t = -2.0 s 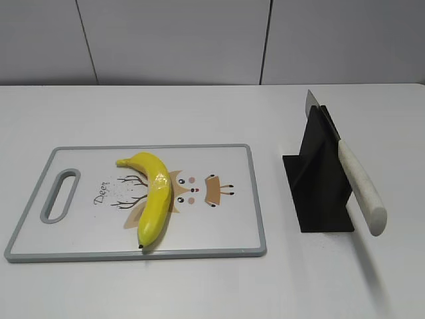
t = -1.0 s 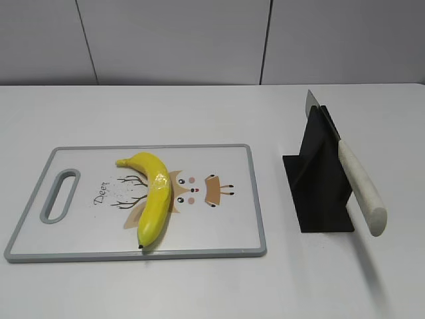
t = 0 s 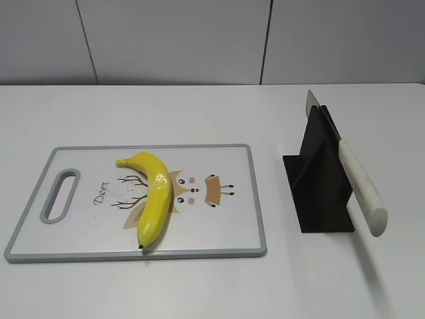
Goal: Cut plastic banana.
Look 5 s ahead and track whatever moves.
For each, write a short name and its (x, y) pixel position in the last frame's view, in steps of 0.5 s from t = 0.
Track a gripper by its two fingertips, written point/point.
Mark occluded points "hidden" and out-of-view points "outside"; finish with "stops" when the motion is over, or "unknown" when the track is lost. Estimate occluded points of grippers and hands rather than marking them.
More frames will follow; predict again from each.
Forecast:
white-handled knife: (341, 153) (341, 153) (341, 153) (341, 153) (345, 152) (354, 128) (325, 78) (277, 72) (197, 104) (167, 112) (168, 120)
left gripper: outside outside outside outside outside outside outside outside (12, 87)/(4, 72) (67, 125)/(61, 112) (79, 144)/(80, 130)
right gripper: outside (420, 190)/(424, 186) (361, 195)/(406, 191) (340, 201)/(384, 196) (350, 207)/(383, 201) (359, 178)/(384, 173) (343, 127)/(363, 117) (319, 114)/(332, 99) (262, 132)/(274, 118) (232, 134)/(242, 120) (232, 139)/(241, 126)

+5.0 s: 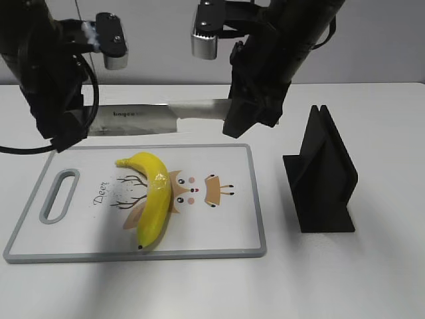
white-handled knife: (167, 117) (173, 158) (176, 175) (175, 171) (175, 141) (174, 110) (175, 81) (192, 68) (227, 17) (306, 35) (348, 101)
left gripper: (77, 141)/(78, 126) (99, 182)/(98, 167) (108, 201)/(107, 185) (107, 197)/(105, 181) (98, 163)/(96, 149) (89, 129)/(86, 116) (81, 98)/(78, 86) outside outside outside outside
right gripper: (231, 136)/(240, 123) (239, 174)/(245, 160) (243, 191)/(247, 176) (241, 187)/(246, 172) (238, 159)/(245, 144) (235, 131)/(245, 117) (233, 104)/(244, 90) (238, 95)/(249, 82) (254, 55)/(272, 46) (321, 80)/(345, 74) (354, 143)/(378, 139)

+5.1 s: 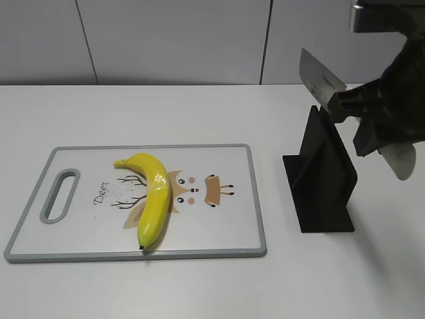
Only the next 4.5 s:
white-handled knife: (355, 112) (353, 103) (359, 98) (347, 126) (342, 144) (340, 148) stops
right gripper: (359, 154)/(383, 149) (352, 145)/(377, 141) (355, 140)/(380, 136) (344, 164)/(369, 160) (335, 182)/(370, 179) (334, 186)/(383, 186) (353, 187)/(400, 191) outside outside outside

